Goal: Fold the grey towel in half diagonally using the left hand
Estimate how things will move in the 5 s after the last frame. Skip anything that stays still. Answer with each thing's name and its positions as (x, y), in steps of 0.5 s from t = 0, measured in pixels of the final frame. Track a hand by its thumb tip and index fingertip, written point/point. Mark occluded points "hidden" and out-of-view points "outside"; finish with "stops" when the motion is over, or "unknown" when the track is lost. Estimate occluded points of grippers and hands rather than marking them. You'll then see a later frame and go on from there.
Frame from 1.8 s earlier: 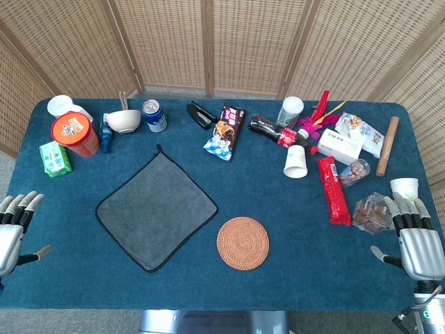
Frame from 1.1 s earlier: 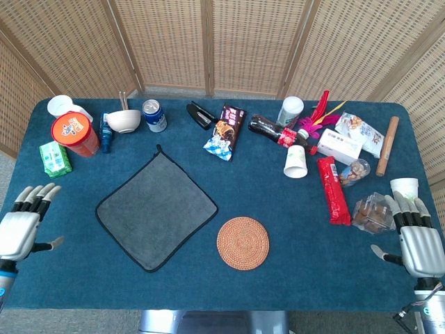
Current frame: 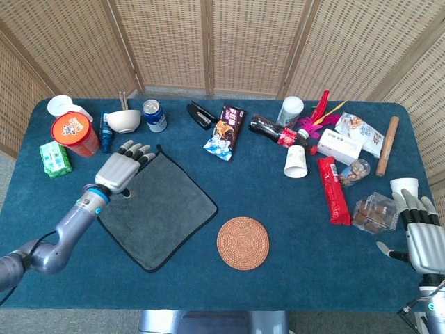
left hand: (130, 196)/(154, 155) (163, 202)/(191, 170) (175, 200)/(200, 169) (181, 199)/(205, 171) (182, 198)/(205, 172) (183, 197)/(203, 173) (183, 196)/(200, 175) (182, 194)/(197, 175) (181, 196)/(195, 178) (174, 198)/(191, 176) (165, 196)/(191, 161)
right hand: (378, 243)/(393, 193) (382, 241)/(399, 193) (384, 241)/(403, 191) (388, 241)/(409, 191) (388, 241)/(409, 191) (388, 241)/(410, 191) (389, 242)/(410, 191) (389, 242)/(409, 192) (388, 243)/(407, 193) stops

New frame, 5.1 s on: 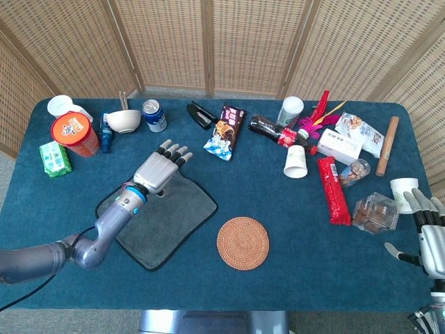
left hand: (162, 195)/(192, 154) (161, 188)/(188, 148) (171, 190)/(193, 159) (178, 191)/(198, 162) (183, 191)/(203, 165) (184, 191)/(200, 171) (184, 192)/(197, 176) (182, 194)/(194, 179) (175, 199)/(187, 184) (166, 206)/(180, 190) (160, 214)/(174, 197)

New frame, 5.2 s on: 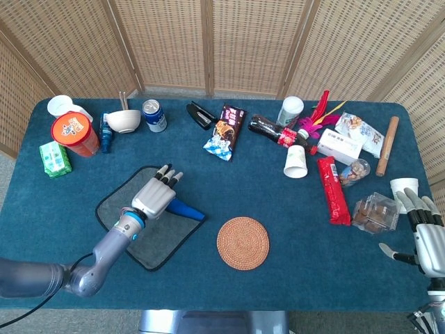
grey and blue towel: (149, 217) (147, 219) (145, 221) (143, 223) (142, 224) stops
left hand: (157, 218)/(172, 200) (149, 225)/(165, 207) (143, 235)/(159, 216) (136, 242)/(152, 224) (128, 247)/(145, 228) (123, 248)/(141, 228) (119, 249)/(137, 229) (117, 248)/(135, 228) (113, 248)/(132, 228) (112, 250)/(134, 224) (111, 249)/(146, 206)

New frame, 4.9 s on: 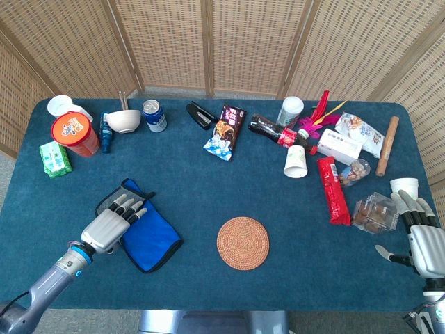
left hand: (111, 252)/(147, 209) (111, 237)/(145, 192) (117, 219)/(142, 185) (124, 210)/(145, 181) (129, 207)/(149, 181) (132, 205)/(150, 183) (133, 205)/(147, 185) (127, 206)/(140, 187) (115, 210)/(130, 191) (106, 213)/(120, 194) (98, 215)/(112, 195)
right hand: (375, 246)/(391, 194) (375, 246)/(391, 194) (375, 246)/(390, 194) (375, 246)/(389, 195) (375, 246)/(389, 195) (375, 246)/(389, 195) (375, 246)/(389, 195) (375, 246)/(389, 195) (373, 247)/(386, 196) (370, 248)/(381, 197) (368, 248)/(379, 198)

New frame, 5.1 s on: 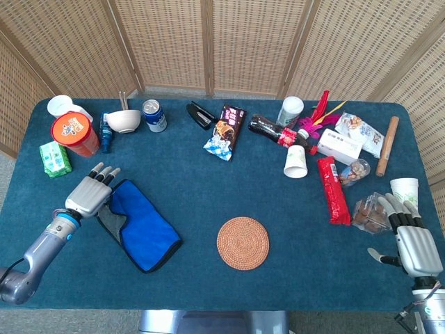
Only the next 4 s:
left hand: (96, 215)/(110, 195) (91, 215)/(106, 193) (86, 216)/(102, 193) (81, 214)/(95, 192) (79, 215)/(97, 186) (76, 216)/(104, 173) (75, 215)/(92, 170) (61, 230)/(65, 180) (47, 245)/(41, 193)
right hand: (368, 248)/(378, 198) (367, 248)/(376, 198) (366, 249)/(375, 198) (365, 249)/(374, 198) (364, 250)/(373, 199) (364, 250)/(373, 199) (369, 247)/(379, 196) (379, 242)/(393, 192) (385, 239)/(403, 189)

